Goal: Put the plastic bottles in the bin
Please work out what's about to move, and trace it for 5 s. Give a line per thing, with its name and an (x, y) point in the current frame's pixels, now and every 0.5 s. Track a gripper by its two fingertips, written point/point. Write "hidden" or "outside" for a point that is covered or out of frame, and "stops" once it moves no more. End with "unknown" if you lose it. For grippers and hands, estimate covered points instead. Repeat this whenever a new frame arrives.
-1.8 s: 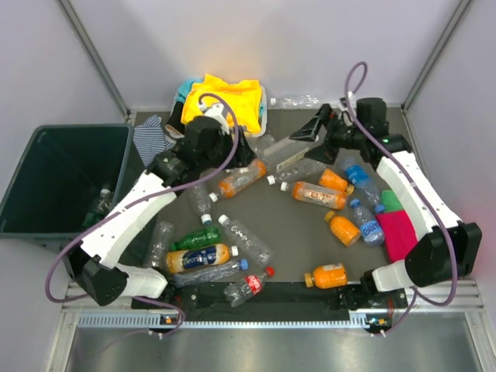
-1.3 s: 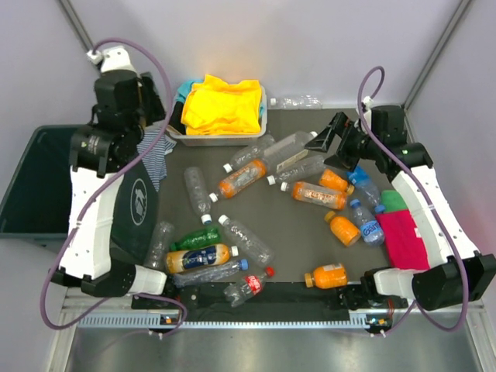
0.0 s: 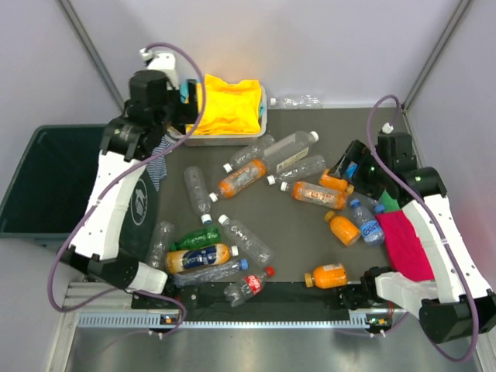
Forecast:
small orange juice bottle: (343, 228) (343, 228) (342, 228) (338, 229) (326, 216) (306, 183) (272, 154) (205, 121) (127, 101) hidden hidden
robot's left gripper: (159, 107)/(193, 107) (221, 128)/(250, 136) (245, 163)/(270, 170) (250, 167)/(274, 174) (256, 188)/(278, 192) (284, 196)/(302, 197) (291, 183)/(303, 183) (247, 161)/(265, 160) (130, 120)/(153, 112) (87, 155)/(120, 137) (115, 131)/(149, 120)
robot's right gripper: (330, 173)/(354, 188) (337, 196)/(364, 209) (334, 208)/(361, 219) (324, 222)/(348, 231) (324, 224)/(333, 228) (296, 175)/(304, 180) (288, 167)/(294, 174) (294, 161)/(309, 176) (302, 166)/(320, 180) (311, 176)/(332, 189) (323, 195)/(348, 209)

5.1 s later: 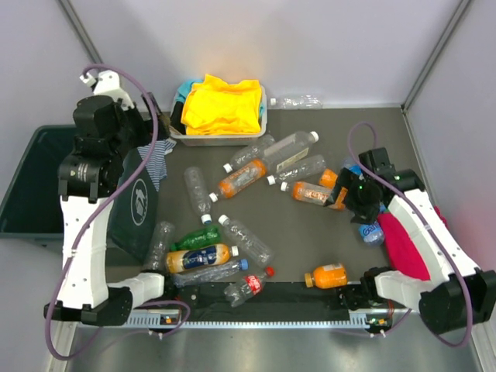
small orange juice bottle: (327, 277) (327, 277) (324, 275) (313, 268) (302, 261) (301, 261) (300, 260) (256, 214) (179, 133) (122, 132) (107, 174)
robot's left gripper: (135, 127)/(167, 119) (212, 146)/(239, 150) (225, 160)/(250, 165) (242, 177)/(265, 184) (253, 204)/(275, 214) (284, 233)/(306, 244) (297, 254)/(313, 263) (283, 220)/(299, 226) (176, 102)/(197, 98) (85, 115)/(105, 103) (75, 132)/(107, 111)
robot's right gripper: (325, 205)/(351, 219) (326, 247)/(354, 260) (319, 265)/(347, 278) (307, 262)/(334, 274) (286, 216)/(310, 227) (318, 178)/(341, 192) (337, 164)/(359, 181) (333, 172)/(355, 189) (333, 168)/(354, 185) (331, 166)/(351, 184) (314, 169)/(336, 183)

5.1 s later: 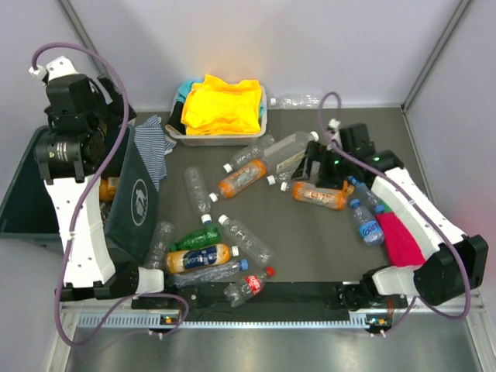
clear bottle with white cap: (247, 241) (247, 241) (249, 241) (253, 225) (255, 199) (249, 178) (211, 152) hidden hidden hidden (79, 218)
robot's left gripper: (93, 125)/(125, 106) (179, 129)/(209, 123) (200, 156)/(228, 151) (202, 162)/(229, 156) (222, 177)/(244, 170) (244, 173)/(258, 167) (207, 139)/(227, 134) (72, 115)/(104, 100) (38, 139)/(78, 118) (85, 122)/(125, 111) (185, 130)/(216, 134)
robot's right gripper: (292, 178)/(315, 185) (254, 240)/(273, 230) (253, 254)/(269, 244) (259, 248)/(265, 244) (258, 209)/(267, 205) (251, 197)/(259, 193) (256, 194)/(280, 186) (276, 187)/(302, 182) (276, 189)/(302, 184) (277, 191)/(303, 187) (287, 184)/(314, 185)

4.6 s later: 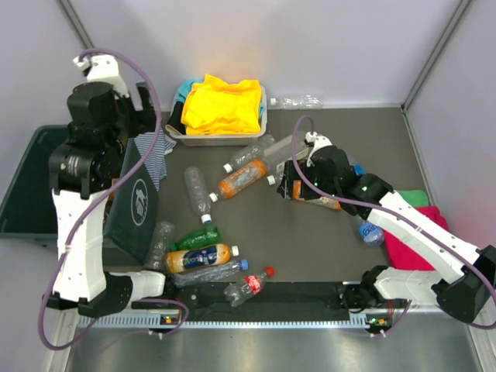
clear bottle with white cap: (198, 195) (198, 195) (198, 195) (200, 195) (193, 174) (184, 149) hidden hidden hidden (93, 191) (93, 191)
robot's left gripper: (112, 116)/(150, 110) (198, 142)/(227, 148) (192, 183)/(219, 180) (187, 200)/(208, 192) (194, 187)/(203, 184) (163, 127)/(176, 123) (94, 115)/(110, 107) (56, 145)/(92, 124) (131, 143)/(163, 134) (183, 178)/(211, 175) (187, 185)/(214, 180)
robot's right gripper: (279, 189)/(305, 186) (288, 184)/(315, 185) (289, 182)/(316, 185) (292, 180)/(318, 184) (293, 180)/(319, 184) (292, 180)/(318, 184) (290, 181)/(316, 185) (288, 184)/(313, 188) (284, 185)/(308, 189) (258, 229)/(279, 218) (264, 261)/(291, 261)

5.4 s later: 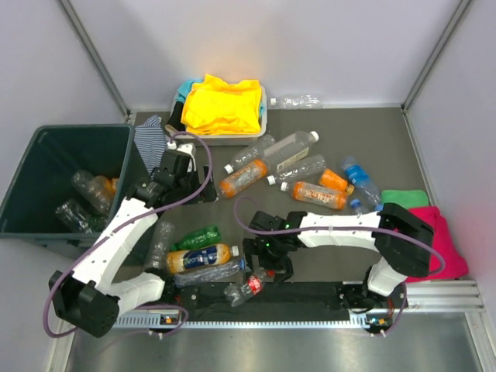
cola bottle with red label: (248, 287) (243, 288) (248, 259) (249, 226) (249, 194) (237, 163) (172, 120) (72, 140) hidden (102, 217) hidden
robot's left gripper: (190, 198)/(216, 195) (187, 200)/(214, 199) (192, 203)/(218, 202) (228, 197)/(244, 198) (240, 199)/(255, 199) (233, 187)/(244, 187) (169, 142)/(188, 138) (68, 160)/(90, 145) (61, 172)/(97, 152) (100, 130)/(137, 116) (182, 110)/(215, 109)
robot's right gripper: (245, 282)/(272, 284) (232, 282)/(254, 287) (241, 258)/(256, 260) (245, 187)/(259, 188) (243, 186)/(256, 183) (246, 179)/(272, 175) (266, 167)/(294, 160) (306, 152)/(335, 156) (323, 150)/(352, 157) (326, 156)/(353, 165) (318, 170)/(342, 182)

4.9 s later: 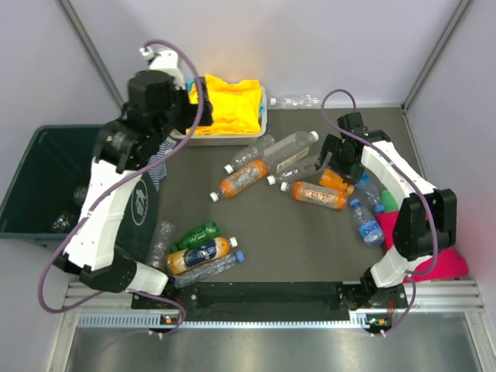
tall bottle with orange label: (315, 195) (314, 201) (314, 208) (294, 193) (284, 184) (257, 166) (153, 111) hidden (99, 194) hidden (90, 186)
robot's left gripper: (177, 108)/(210, 107) (225, 150)/(253, 154) (237, 164)/(262, 169) (260, 181)/(281, 183) (277, 184)/(291, 184) (254, 174)/(265, 174) (131, 108)/(146, 102) (52, 137)/(84, 120) (66, 134)/(105, 117) (164, 140)/(193, 136) (173, 148)/(201, 142)
robot's right gripper: (319, 169)/(343, 181) (319, 190)/(338, 209) (318, 201)/(330, 214) (294, 181)/(304, 187) (278, 169)/(288, 173) (286, 163)/(309, 175) (304, 156)/(326, 170) (302, 160)/(324, 173) (282, 171)/(306, 176) (228, 239)/(241, 218) (215, 263)/(223, 238)

